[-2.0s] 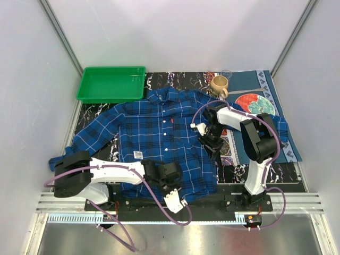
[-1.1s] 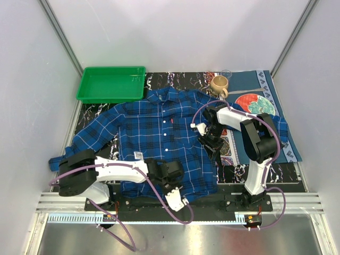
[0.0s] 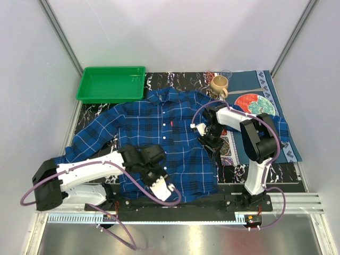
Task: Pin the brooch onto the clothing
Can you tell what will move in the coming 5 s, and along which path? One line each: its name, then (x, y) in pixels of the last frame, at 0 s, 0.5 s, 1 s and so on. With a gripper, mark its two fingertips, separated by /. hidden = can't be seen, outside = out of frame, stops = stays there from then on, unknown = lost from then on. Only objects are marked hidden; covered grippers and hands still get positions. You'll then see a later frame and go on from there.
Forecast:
left gripper: (154, 181)/(152, 181) (141, 181)/(131, 182) (139, 190)/(129, 186) (136, 195)/(128, 189) (134, 194)/(130, 191) (139, 178)/(133, 181) (145, 149)/(137, 155) (142, 152)/(137, 159) (144, 147)/(137, 156) (152, 123)/(139, 135) (155, 124)/(139, 135)
right gripper: (212, 158)/(214, 157) (210, 157)/(215, 155) (207, 156)/(214, 153) (207, 156)/(213, 152) (209, 155)/(212, 153) (206, 153)/(210, 151) (200, 150)/(205, 148) (201, 155)/(205, 153) (209, 143)/(214, 147) (219, 116)/(227, 131) (247, 136)/(256, 147)

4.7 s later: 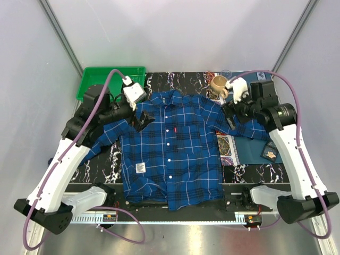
gold leaf-shaped brooch: (271, 155) hidden hidden hidden hidden hidden hidden (249, 134) (214, 121) (200, 119) (200, 122)
left gripper: (155, 118)/(140, 131) (156, 128)/(138, 139) (158, 128)/(141, 137) (158, 128)/(141, 137) (158, 128)/(141, 137) (158, 129)/(141, 138) (158, 129)/(141, 138) (158, 131)/(142, 139) (155, 124)/(156, 142) (157, 129)/(160, 147) (159, 130)/(161, 147)
right gripper: (223, 109)/(233, 129) (263, 155)/(272, 160) (264, 155)/(270, 159) (265, 155)/(270, 158) (266, 156)/(270, 158) (267, 156)/(269, 157) (266, 155)/(268, 156) (252, 136)/(253, 138) (218, 121)/(219, 122) (205, 119)/(205, 121) (205, 123)/(205, 124)

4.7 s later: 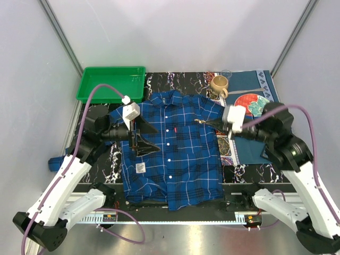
gold leaf-shaped brooch: (200, 121) (199, 124) (199, 126) (198, 129) (191, 128) (184, 132) (183, 134) (183, 137) (183, 137) (183, 136) (183, 134)
left gripper: (158, 132)/(160, 149) (160, 128)/(161, 145) (162, 125)/(163, 141) (175, 127)/(175, 139) (165, 111)/(170, 126) (171, 127)/(169, 139) (174, 131)/(173, 140) (177, 134)/(177, 140) (179, 136)/(179, 139) (180, 135)/(180, 137) (180, 133)/(180, 135)
right gripper: (205, 122)/(205, 123) (205, 124)/(205, 126) (205, 126)/(205, 128) (205, 127)/(204, 130) (197, 128)/(197, 130) (190, 132)/(190, 134) (190, 134)/(190, 136) (189, 136)/(189, 138) (188, 137)/(188, 139) (187, 135)/(186, 139) (185, 132)/(184, 139)

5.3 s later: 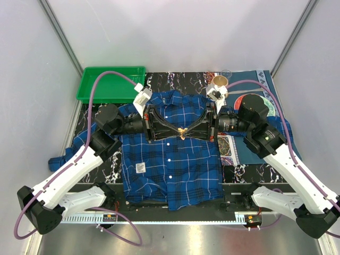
gold leaf-shaped brooch: (182, 133) (182, 134) (183, 134) (183, 136) (181, 138) (179, 140) (172, 143) (163, 146) (160, 143) (161, 134) (166, 132)
left gripper: (180, 132)/(180, 134) (180, 134)/(180, 136) (181, 134)/(181, 136) (180, 135)/(180, 137) (179, 138)/(179, 140) (177, 139)/(177, 141) (170, 142)/(170, 144) (160, 145)/(160, 147) (158, 142)/(158, 145) (159, 134)/(159, 136) (164, 131)/(164, 134)
right gripper: (184, 132)/(184, 136) (183, 135)/(183, 138) (183, 133)/(180, 140) (187, 132)/(185, 147) (186, 134)/(184, 145) (182, 137)/(182, 142) (185, 131)/(183, 141) (190, 123)/(184, 142) (192, 120)/(186, 143) (190, 121)/(186, 143) (183, 124)/(181, 139)

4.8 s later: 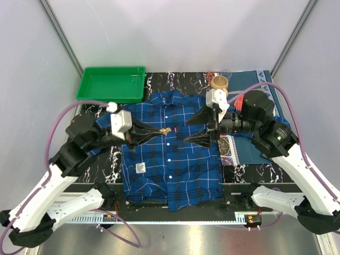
gold leaf-shaped brooch: (166, 131) (168, 134) (169, 134) (167, 133) (165, 133) (165, 135) (165, 136) (165, 136) (164, 135) (162, 132) (148, 107)
left gripper: (163, 131)/(163, 133) (165, 133)/(165, 135) (166, 134)/(166, 136) (164, 133)/(165, 139) (163, 133)/(165, 142) (165, 135)/(165, 141) (165, 135)/(165, 140) (165, 136)/(165, 139) (164, 136)/(164, 139) (161, 133)/(161, 135) (148, 108)/(148, 110)
right gripper: (185, 123)/(184, 140) (177, 128)/(176, 138) (172, 132)/(172, 137) (170, 133)/(170, 136) (167, 134)/(167, 136) (166, 136)/(166, 138) (166, 137)/(166, 140) (166, 137)/(166, 139) (165, 137)/(165, 139) (165, 132)/(164, 140) (170, 107)/(167, 113)

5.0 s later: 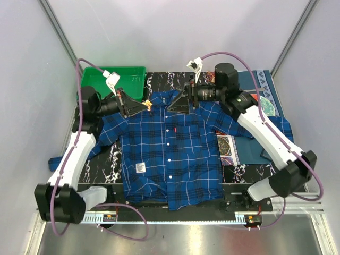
gold leaf-shaped brooch: (147, 105) (136, 101) (134, 103) (135, 106) (136, 107) (140, 111) (143, 114) stops
left gripper: (147, 106)/(147, 107) (135, 102)/(135, 104) (134, 104)/(133, 106) (135, 107)/(135, 108) (136, 108)/(136, 110) (140, 112)/(140, 113) (143, 114)/(142, 116) stops
right gripper: (171, 104)/(167, 110) (160, 106)/(163, 117) (154, 110)/(159, 119) (151, 114)/(155, 121) (148, 116)/(151, 122) (147, 120)/(149, 124) (148, 124)/(149, 126) stops

